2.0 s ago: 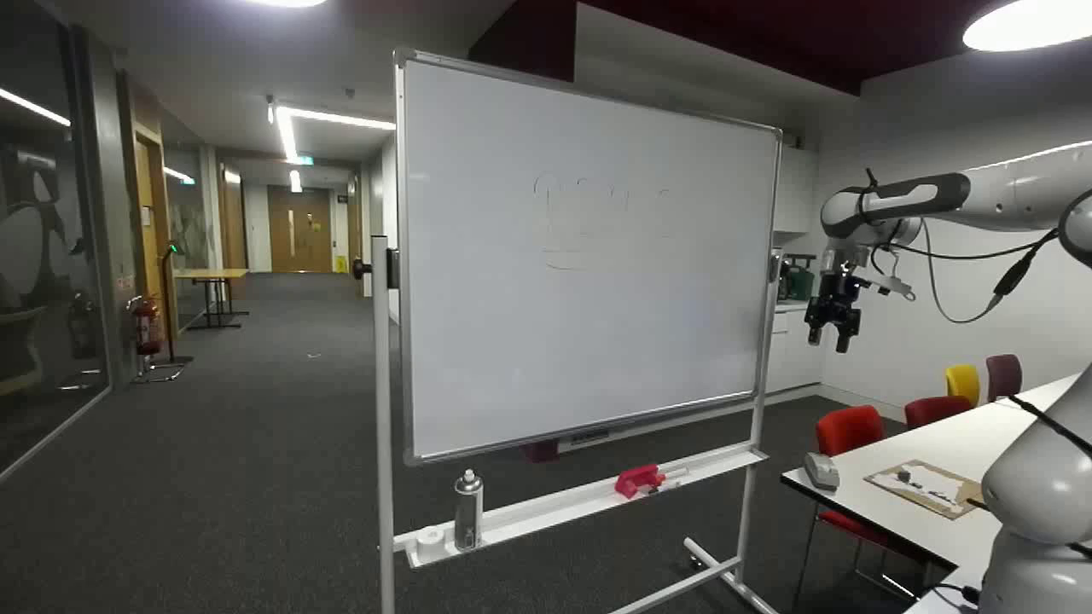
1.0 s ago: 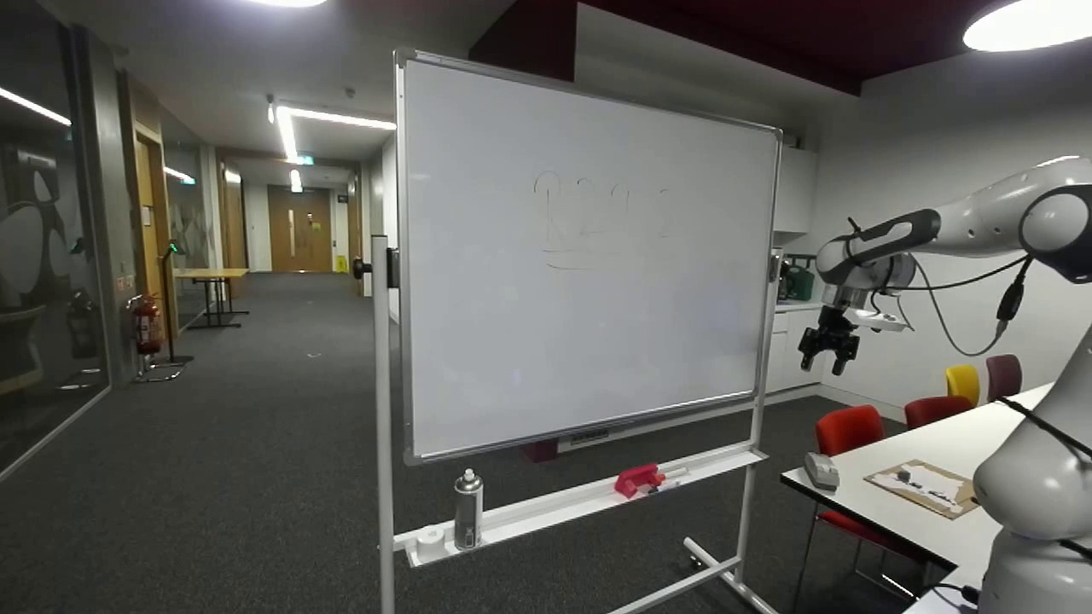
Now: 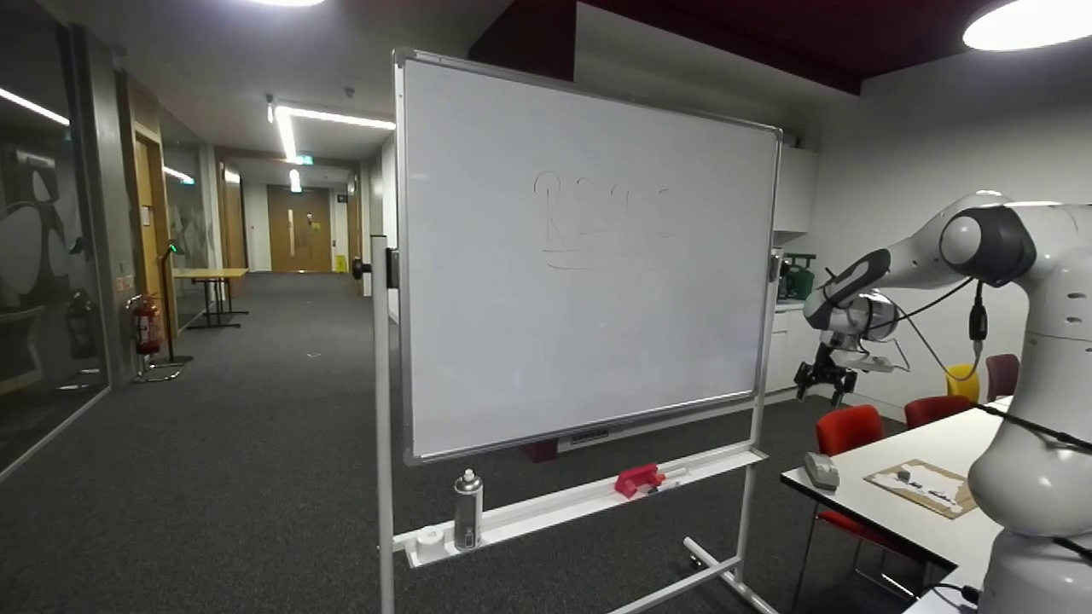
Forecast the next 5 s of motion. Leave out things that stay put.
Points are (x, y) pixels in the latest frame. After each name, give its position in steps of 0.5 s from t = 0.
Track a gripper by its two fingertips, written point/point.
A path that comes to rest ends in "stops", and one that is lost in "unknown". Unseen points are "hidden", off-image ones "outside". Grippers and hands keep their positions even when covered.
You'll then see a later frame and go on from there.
grey whiteboard eraser: (822, 471) (822, 471) (822, 471) (822, 471) (822, 471) (822, 471) (822, 471) (824, 471) (825, 464) (827, 456) (829, 448)
gripper: (834, 405)/(803, 402) (831, 422)/(799, 421) (841, 449)/(806, 445) (845, 448)/(810, 444) (836, 455)/(803, 451) (842, 462)/(808, 459) (845, 466)/(811, 462) (840, 467)/(814, 464) (836, 466)/(815, 464) (832, 452)/(812, 449) (840, 445)/(818, 442)

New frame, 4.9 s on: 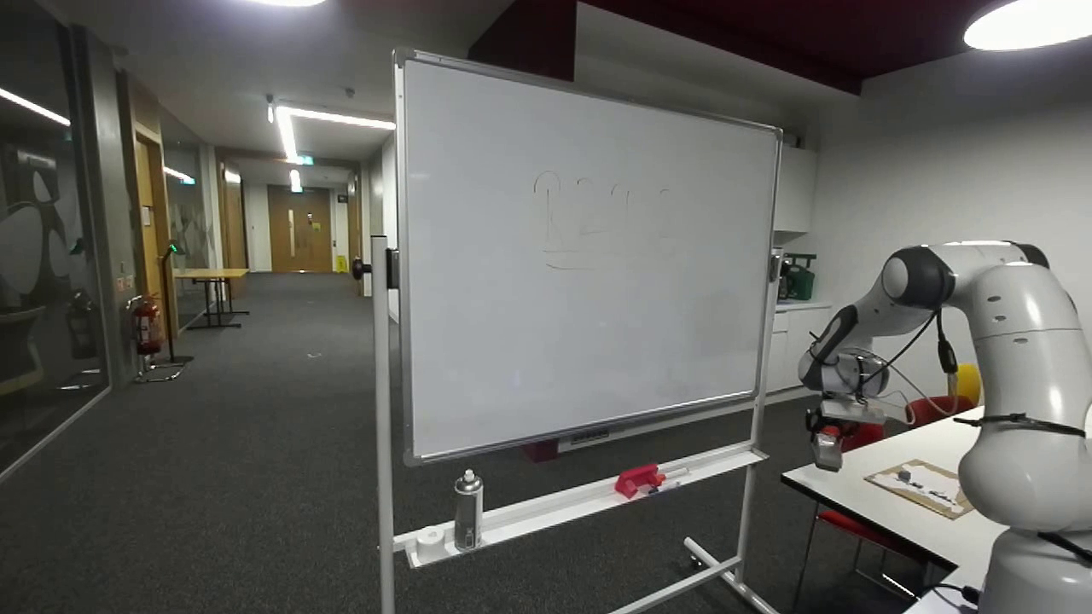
grey whiteboard eraser: (828, 450) (828, 440) (807, 421) (790, 406) (787, 404) (750, 367) (746, 318) (744, 272) (744, 275) (734, 247) (731, 229)
gripper: (837, 446)/(816, 443) (838, 432)/(818, 432) (816, 409)/(800, 414) (798, 398)/(782, 403) (793, 396)/(777, 401) (757, 360)/(744, 367) (749, 293)/(734, 299) (754, 265)/(739, 269) (753, 266)/(738, 271) (746, 242)/(730, 246) (746, 192)/(729, 196)

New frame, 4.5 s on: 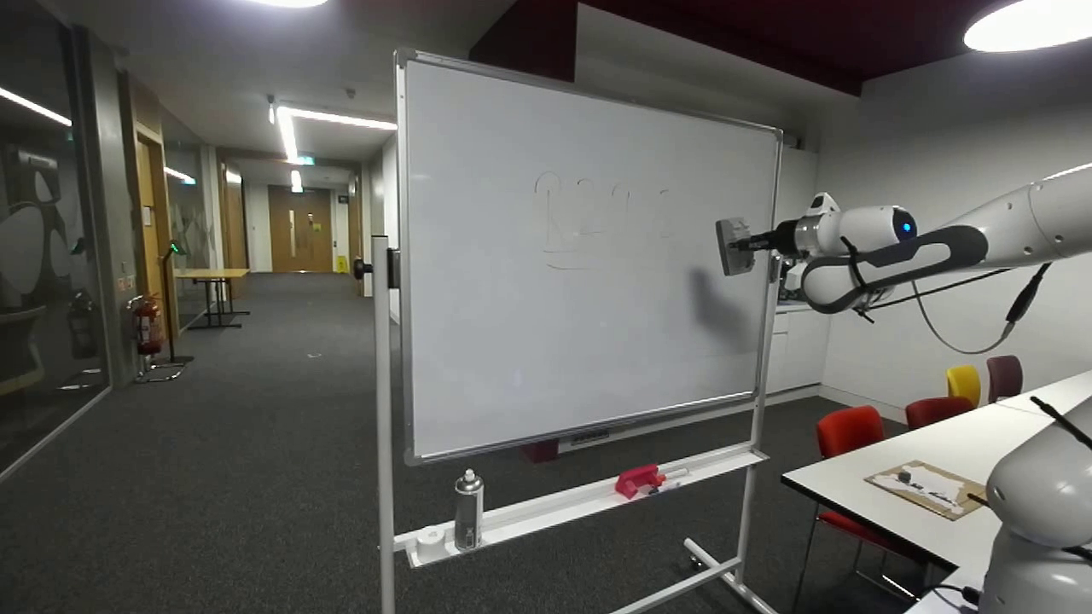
grey whiteboard eraser: (734, 246) (731, 228) (728, 210) (725, 207) (714, 211) (704, 210) (701, 210) (701, 211) (696, 206) (691, 200) (688, 193)
gripper: (745, 239)/(730, 243) (745, 192)/(729, 196) (740, 201)/(724, 205) (737, 197)/(721, 203) (723, 204)/(708, 209) (714, 202)/(699, 208) (711, 202)/(695, 208) (710, 204)/(695, 210) (709, 209)/(695, 214) (702, 195)/(687, 201) (700, 186)/(685, 192)

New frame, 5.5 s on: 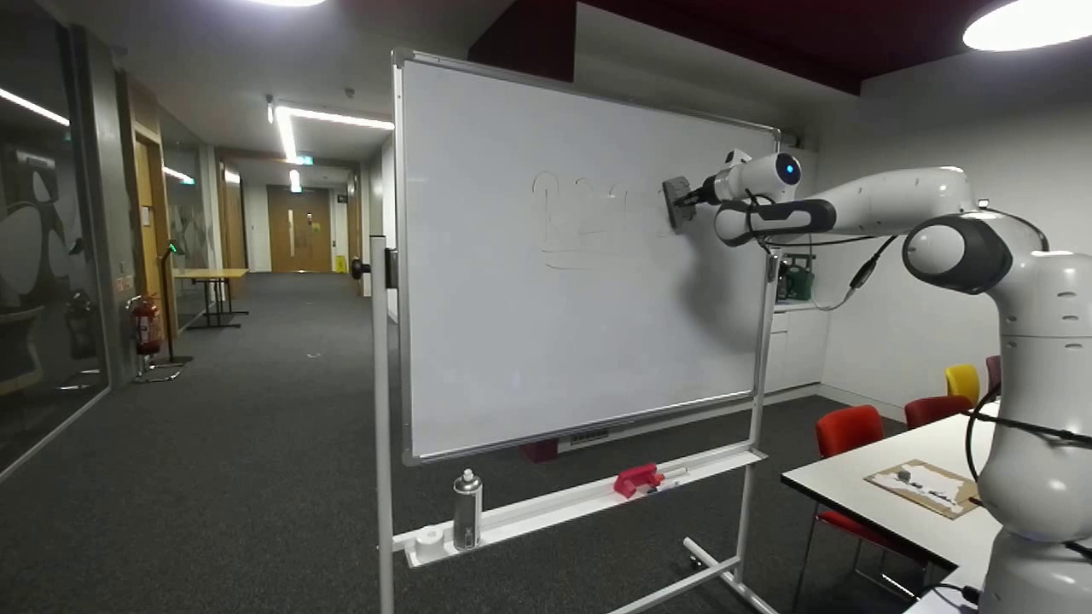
grey whiteboard eraser: (679, 201) (665, 203) (662, 202) (662, 200) (676, 193) (685, 190) (665, 202) (651, 211) (641, 203) (631, 195) (640, 192)
gripper: (689, 196)/(675, 203) (676, 196)/(663, 205) (672, 195)/(660, 204) (671, 193)/(660, 206) (684, 185)/(672, 196) (696, 185)/(683, 196) (671, 195)/(660, 205) (659, 206)/(649, 218) (657, 193)/(645, 204) (636, 190)/(625, 203) (651, 180)/(640, 194)

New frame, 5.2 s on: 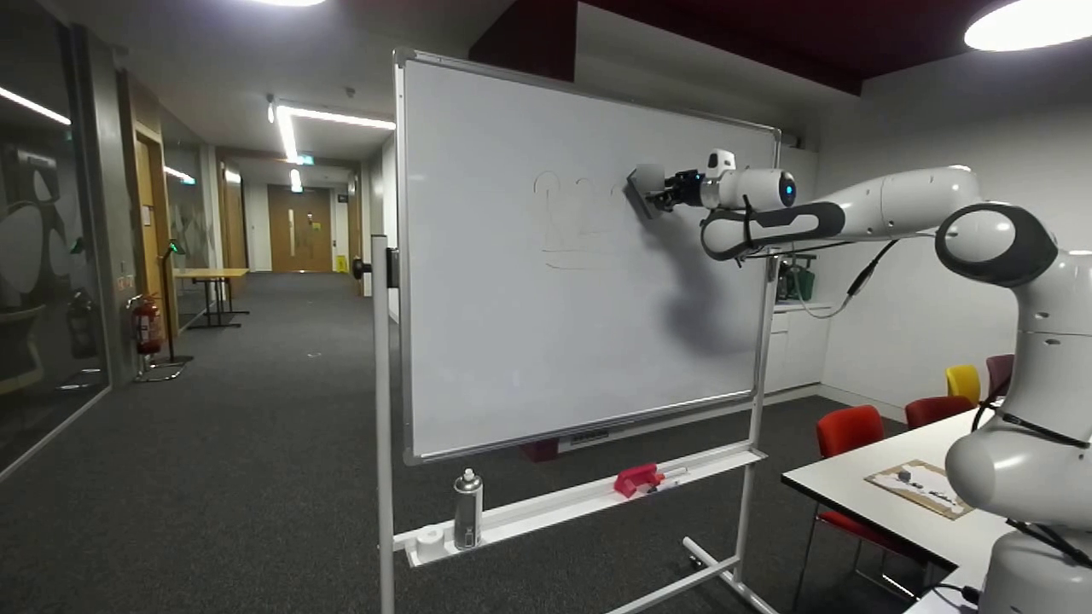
grey whiteboard eraser: (647, 191) (642, 201) (628, 206) (628, 209) (618, 215) (600, 224) (590, 227) (590, 215) (582, 217) (570, 213) (568, 207)
gripper: (657, 184)/(646, 197) (653, 191)/(642, 204) (636, 201)/(626, 212) (639, 202)/(628, 210) (632, 206)/(622, 215) (604, 216)/(598, 227) (595, 217)/(591, 231) (596, 204)/(592, 219) (588, 206)/(585, 222) (576, 201)/(573, 218) (574, 197)/(571, 215)

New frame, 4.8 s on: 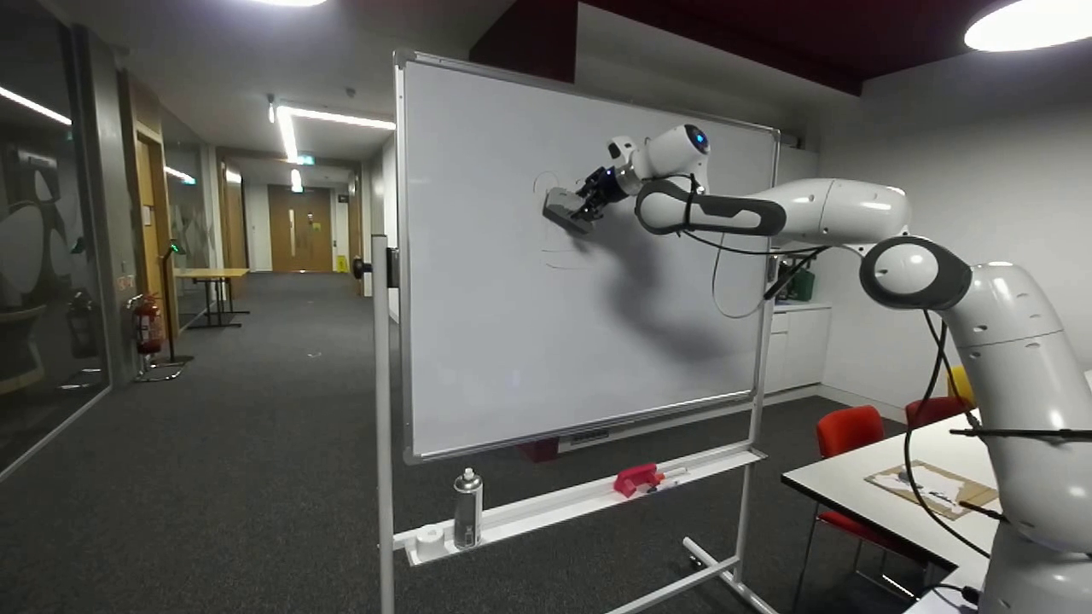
grey whiteboard eraser: (568, 210) (568, 202) (573, 180) (583, 166) (577, 175) (571, 185) (568, 195) (569, 187) (566, 173) (554, 185) (549, 194)
gripper: (574, 199)/(571, 217) (573, 190)/(572, 210) (579, 167)/(578, 189) (591, 153)/(589, 175) (582, 164)/(580, 185) (575, 175)/(573, 196) (572, 187)/(571, 207) (573, 177)/(571, 197) (579, 152)/(576, 173) (559, 174)/(557, 195) (555, 183)/(554, 204)

